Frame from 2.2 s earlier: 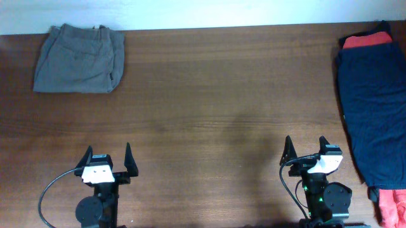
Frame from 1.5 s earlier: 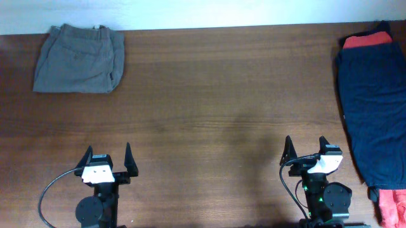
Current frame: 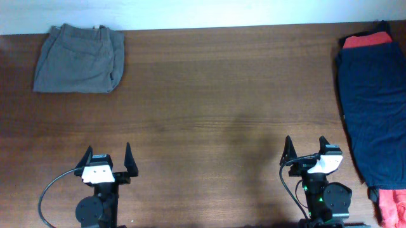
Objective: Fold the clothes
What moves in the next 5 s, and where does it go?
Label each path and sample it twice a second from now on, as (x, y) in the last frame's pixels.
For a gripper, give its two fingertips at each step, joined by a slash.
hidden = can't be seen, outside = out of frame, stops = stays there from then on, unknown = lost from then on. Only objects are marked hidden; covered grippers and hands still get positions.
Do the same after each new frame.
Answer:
robot's right gripper: (288, 137)/(320, 138) (288, 137)/(320, 138) (288, 137)/(320, 138) (288, 137)/(320, 138) (288, 138)/(320, 137) (274, 141)/(304, 129) (294, 120)/(334, 111) (307, 64)/(344, 62) (330, 63)/(363, 65) (330, 66)/(360, 68) (334, 51)/(365, 50)

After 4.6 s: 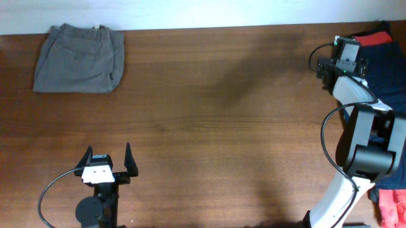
navy blue shorts: (376, 115) (376, 115) (376, 115) (376, 115) (376, 115) (377, 114) (349, 114) (307, 115) (271, 117) (239, 118) (226, 124)
robot's right gripper: (329, 65)/(359, 66) (332, 54)/(363, 52) (333, 63)/(363, 61) (337, 64)/(353, 65) (345, 64)/(345, 64) (348, 58)/(348, 58) (310, 36)/(310, 36) (265, 40)/(265, 40) (217, 50)/(217, 50) (173, 65)/(173, 65) (148, 93)/(152, 91)

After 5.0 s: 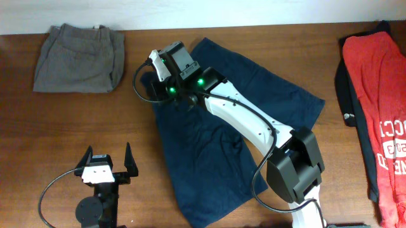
navy blue shorts: (226, 124) (220, 125) (216, 125) (216, 125) (217, 125) (219, 124) (222, 122) (225, 121) stops
robot's right gripper: (148, 93)/(152, 91) (193, 78)/(214, 73) (275, 95)/(283, 96) (298, 114)/(298, 114) (296, 109)/(297, 109) (299, 95)/(299, 95) (299, 79)/(300, 79) (288, 62)/(293, 65) (256, 47)/(264, 50) (246, 72)/(246, 72) (255, 124)/(255, 124)

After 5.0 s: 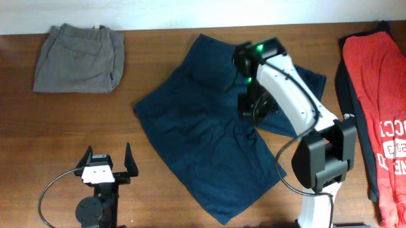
navy blue shorts: (225, 120) (236, 118) (246, 116) (256, 114) (260, 113) (263, 112) (265, 111) (265, 111) (264, 111) (262, 112) (258, 114)
robot's right gripper: (255, 124)/(255, 124) (245, 142)/(246, 142) (263, 139)/(264, 140) (289, 122)/(290, 123) (281, 78)/(299, 86) (203, 121)/(229, 112) (182, 145)/(204, 128) (178, 144)/(198, 126) (172, 154)/(191, 135) (181, 145)/(183, 143) (172, 148)/(172, 148)

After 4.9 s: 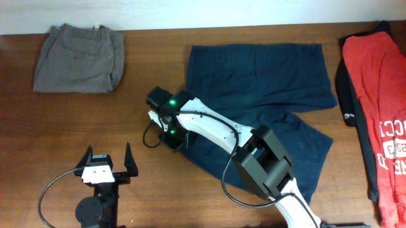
navy blue shorts: (259, 113) (250, 118) (240, 122) (233, 119) (231, 117) stops
robot's left gripper: (90, 148)/(125, 144) (90, 148)/(125, 144) (90, 148)/(125, 144) (90, 148)/(125, 144) (90, 148)/(125, 144) (90, 148)/(125, 144) (88, 148)/(124, 143) (99, 137)/(137, 142) (104, 105)/(138, 113) (136, 78)/(154, 80) (161, 68)/(187, 77)
robot's right gripper: (175, 148)/(176, 148) (167, 167)/(167, 167) (168, 134)/(168, 134) (171, 92)/(173, 90) (187, 82)/(214, 71) (233, 62)/(267, 61) (249, 86)/(288, 87) (242, 146)/(275, 142) (246, 139)/(280, 139) (259, 131)/(292, 136) (256, 141)/(290, 145)

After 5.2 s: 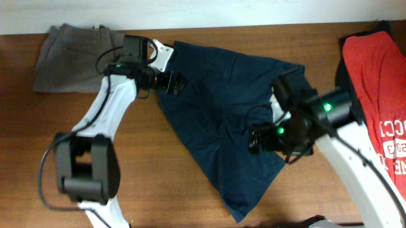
navy blue shorts: (231, 117) (231, 117) (231, 117) (231, 117) (231, 117) (231, 116) (231, 115) (231, 111) (230, 100) (223, 99) (216, 97)
robot's left gripper: (162, 75)/(186, 83) (180, 79)/(198, 89) (178, 85)/(195, 94) (178, 88)/(193, 97) (178, 88)/(194, 97) (182, 90)/(189, 94) (186, 89)/(186, 89) (174, 81)/(174, 81) (154, 77)/(154, 77) (142, 84)/(142, 84) (135, 77)/(135, 77)
robot's right gripper: (249, 150)/(284, 150) (236, 172)/(267, 168) (220, 193)/(248, 183) (218, 202)/(244, 192) (219, 207)/(232, 201) (227, 202)/(228, 201) (225, 199)/(226, 199) (239, 190)/(239, 190) (258, 164)/(259, 164) (263, 150)/(263, 150) (259, 111)/(259, 111)

